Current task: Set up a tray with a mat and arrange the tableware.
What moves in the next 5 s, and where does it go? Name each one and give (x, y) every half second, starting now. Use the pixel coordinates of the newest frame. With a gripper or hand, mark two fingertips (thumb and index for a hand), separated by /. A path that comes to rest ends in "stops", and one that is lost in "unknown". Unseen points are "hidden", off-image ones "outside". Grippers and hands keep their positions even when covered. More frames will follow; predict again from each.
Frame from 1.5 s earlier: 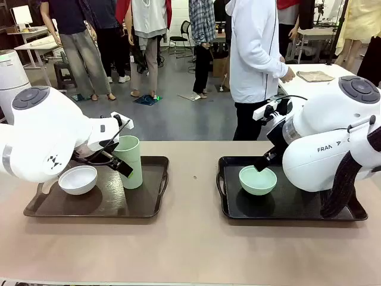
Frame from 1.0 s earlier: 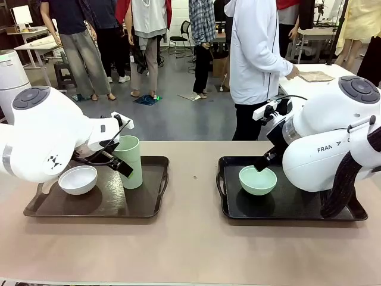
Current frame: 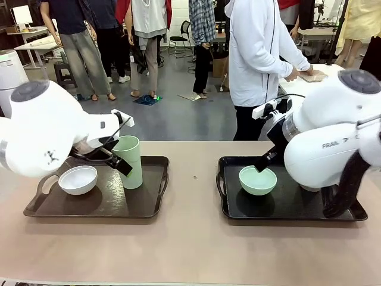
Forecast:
beige cloth mat: (313, 76) (308, 62) (302, 49) (255, 48) (217, 52) (186, 60) (152, 70) (122, 82) (108, 91) (99, 100) (107, 102)
hand on the left: (299, 73)/(297, 78) (301, 62)/(300, 69) (302, 51)/(304, 61) (247, 45)/(250, 53) (213, 46)/(214, 52) (185, 51)/(186, 57) (149, 61)/(151, 67) (116, 73)/(115, 79) (104, 83)/(101, 91) (96, 94)/(93, 102) (100, 93)/(97, 102)
hand on the right: (307, 73)/(316, 74) (303, 54)/(311, 56) (299, 36)/(307, 38) (264, 37)/(264, 45) (228, 42)/(225, 50) (197, 53)/(196, 60) (166, 63)/(166, 70) (133, 72)/(135, 80) (117, 80)/(119, 89) (104, 88)/(105, 98) (116, 92)/(115, 104)
robot's left gripper: (128, 174)/(109, 161) (83, 197)/(59, 184) (84, 196)/(60, 184) (72, 156)/(61, 157) (71, 142)/(65, 150) (78, 147)/(74, 171) (82, 151)/(77, 176) stops
robot's right gripper: (278, 155)/(258, 168) (355, 179)/(322, 189) (353, 177)/(320, 187) outside/(361, 172) outside/(375, 166) (363, 186)/(359, 159) (354, 189)/(350, 160) stops

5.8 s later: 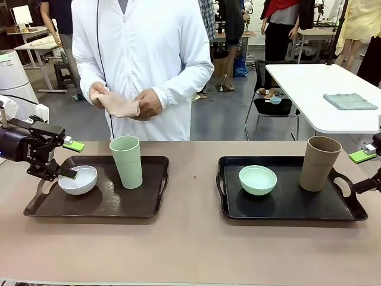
beige cloth mat: (119, 105) (116, 106) (123, 102) (136, 101) (145, 100) (130, 103) (121, 107) (113, 100) (115, 101) (158, 99) (182, 102)
hand on the left: (107, 93)/(104, 101) (111, 79)/(107, 85) (119, 77)/(117, 85) (142, 79)/(142, 85) (152, 79)/(152, 86) (132, 82)/(134, 89) (118, 85)/(121, 91) (108, 72)/(110, 77) (105, 87)/(105, 95) (108, 120)/(103, 132) (121, 125)/(116, 135)
hand on the right: (135, 99)/(131, 113) (125, 83)/(127, 93) (119, 73)/(121, 86) (139, 78)/(141, 88) (148, 79)/(149, 89) (129, 82)/(131, 92) (121, 83)/(122, 94) (117, 91)/(117, 113) (122, 95)/(121, 110) (163, 89)/(161, 99) (185, 89)/(185, 99)

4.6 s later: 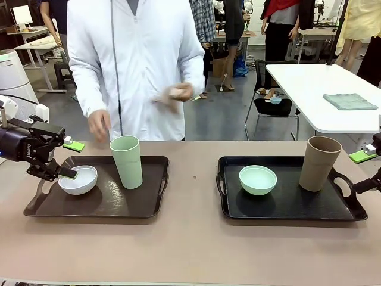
beige cloth mat: (168, 99) (185, 103) (181, 103) (120, 104) (99, 101) (101, 100) (103, 101) (107, 101) (108, 104) (110, 105) (108, 102)
hand on the left: (109, 127)/(103, 139) (124, 124)/(120, 133) (133, 111)/(133, 122) (98, 98)/(95, 106) (85, 87)/(80, 93) (91, 74)/(86, 81) (100, 69)/(97, 79) (108, 68)/(103, 77) (110, 68)/(100, 81) (107, 72)/(102, 82) (98, 69)/(95, 77)
hand on the right: (173, 88)/(171, 97) (188, 89)/(188, 99) (182, 87)/(181, 97) (134, 95)/(132, 107) (117, 106)/(121, 114) (110, 83)/(111, 92) (106, 71)/(108, 83) (103, 70)/(109, 82) (103, 74)/(108, 81) (104, 74)/(108, 81) (107, 74)/(110, 81)
robot's left gripper: (81, 151)/(75, 175) (81, 151)/(75, 175) (81, 151)/(75, 175) (81, 151)/(75, 175) (81, 151)/(75, 175) (81, 147)/(71, 168) (55, 120)/(26, 120) (54, 120)/(25, 120) (72, 154)/(46, 155) (77, 158)/(54, 159) (75, 166)/(52, 168)
robot's right gripper: (355, 189)/(351, 161) (355, 189)/(351, 161) (355, 189)/(351, 161) (355, 189)/(351, 161) (355, 189)/(351, 161) (346, 171)/(340, 144) (255, 107)/(233, 105) (255, 106)/(235, 105) (203, 133)/(199, 147) (186, 131)/(184, 144) (155, 136)/(159, 153)

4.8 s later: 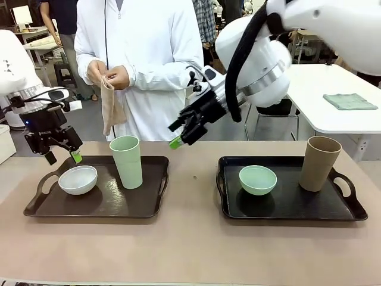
beige cloth mat: (111, 106) (104, 96) (96, 87) (90, 77) (88, 69) (93, 82) (95, 93) (94, 95) (95, 97) (96, 92) (98, 77)
white bowl: (78, 180) (78, 180) (78, 180) (78, 180) (78, 180) (78, 180) (78, 180) (78, 180) (79, 180) (82, 181) (78, 171)
tall green cup: (127, 161) (127, 161) (127, 161) (127, 161) (127, 161) (126, 161) (124, 162) (123, 163) (124, 164) (126, 163) (119, 145)
hand on the left: (105, 74)/(103, 82) (86, 61)/(84, 68) (68, 47)/(65, 55) (54, 32)/(52, 37) (63, 10)/(63, 7) (87, 32)/(91, 16) (94, 41)/(94, 33) (89, 36)/(87, 41) (86, 38)/(88, 45) (70, 34)/(74, 41) (42, 19)/(49, 27)
hand on the right: (105, 74)/(108, 82) (110, 74)/(113, 81) (116, 73)/(118, 80) (117, 70)/(118, 76) (102, 51)/(97, 56) (97, 31)/(87, 40) (96, 35)/(87, 46) (93, 39)/(87, 49) (91, 41)/(87, 49) (107, 51)/(102, 53) (127, 33)/(122, 35)
robot's left gripper: (77, 162)/(54, 163) (73, 165)/(51, 165) (74, 168)/(52, 167) (73, 173)/(52, 169) (72, 180)/(51, 176) (74, 179)/(52, 175) (74, 178)/(53, 176) (74, 180)/(59, 178) (72, 181)/(64, 180) (70, 179)/(69, 179) (68, 173)/(67, 172)
robot's right gripper: (171, 131)/(172, 146) (151, 137)/(156, 154) (154, 134)/(157, 151) (153, 152)/(154, 165) (147, 151)/(145, 164) (140, 158)/(137, 170) (129, 158)/(127, 170) (123, 165)/(123, 174) (124, 164)/(125, 173) (125, 167)/(125, 169) (122, 147)/(123, 159)

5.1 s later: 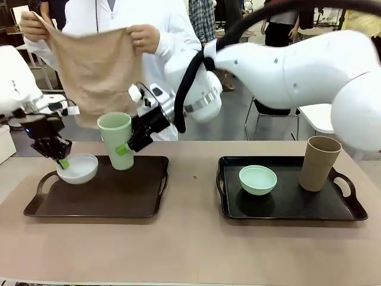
beige cloth mat: (98, 74) (102, 106) (100, 143) (96, 178) (96, 191) stops
white bowl: (77, 169) (60, 145) (50, 133) (51, 134) (51, 134) (51, 134) (51, 134) (51, 134) (51, 134) (61, 149) (72, 164)
tall green cup: (117, 140) (117, 126) (115, 114) (113, 112) (114, 113) (114, 113) (114, 113) (114, 113) (114, 113) (123, 137) (130, 155)
hand on the left: (37, 17)/(44, 24) (40, 74)/(39, 82) (32, 139)/(26, 145) (23, 181)/(19, 192) (38, 169)/(38, 181) (63, 138)/(64, 148) (88, 110)/(90, 119) (113, 82)/(116, 90) outside outside outside
hand on the right: (131, 29)/(126, 30) (150, 83)/(145, 88) (158, 143)/(154, 152) (152, 184)/(151, 195) (167, 172)/(165, 183) (180, 148)/(177, 158) (185, 133)/(181, 140) (189, 119)/(185, 123) (203, 120)/(205, 126) (223, 95)/(228, 99) outside
robot's left gripper: (64, 167)/(63, 166) (35, 129)/(34, 129) (36, 132)/(35, 132) (36, 132)/(35, 132) (36, 132)/(35, 132) (36, 132)/(35, 132) (36, 132)/(35, 132) (36, 132)/(35, 132) (36, 132)/(35, 132) (41, 141)/(40, 141) (62, 166)/(61, 166)
robot's right gripper: (117, 137)/(119, 150) (112, 110)/(115, 125) (115, 113)/(117, 129) (114, 112)/(117, 127) (114, 112)/(117, 127) (114, 112)/(117, 127) (114, 112)/(117, 127) (114, 112)/(117, 127) (114, 112)/(117, 127) (124, 133)/(125, 146) (131, 157)/(132, 169)

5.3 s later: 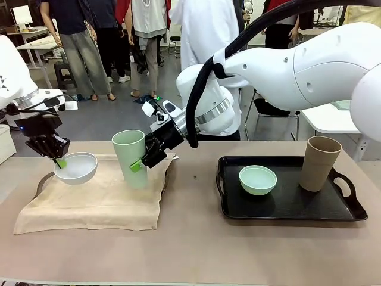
white bowl: (76, 168) (78, 174) (86, 177) (88, 180) stops
grey-green cloth mat: (350, 102) (350, 102) hidden hidden hidden hidden (351, 91) hidden hidden hidden hidden
robot's left gripper: (62, 166)/(61, 165) (64, 173)/(63, 173) (73, 176)/(72, 176) (78, 179)/(71, 178) (82, 174)/(62, 173) (73, 170)/(54, 169) (53, 156)/(34, 154) (44, 142)/(24, 135) (40, 142)/(20, 136) (41, 142)/(21, 136) (45, 141)/(26, 136)
robot's right gripper: (131, 157)/(132, 169) (132, 159)/(135, 172) (134, 162)/(137, 174) (133, 161)/(137, 174) (134, 159)/(138, 173) (145, 152)/(149, 164) (177, 148)/(173, 155) (212, 145)/(191, 147) (212, 145)/(188, 149) (212, 146)/(188, 150) (215, 142)/(191, 144)

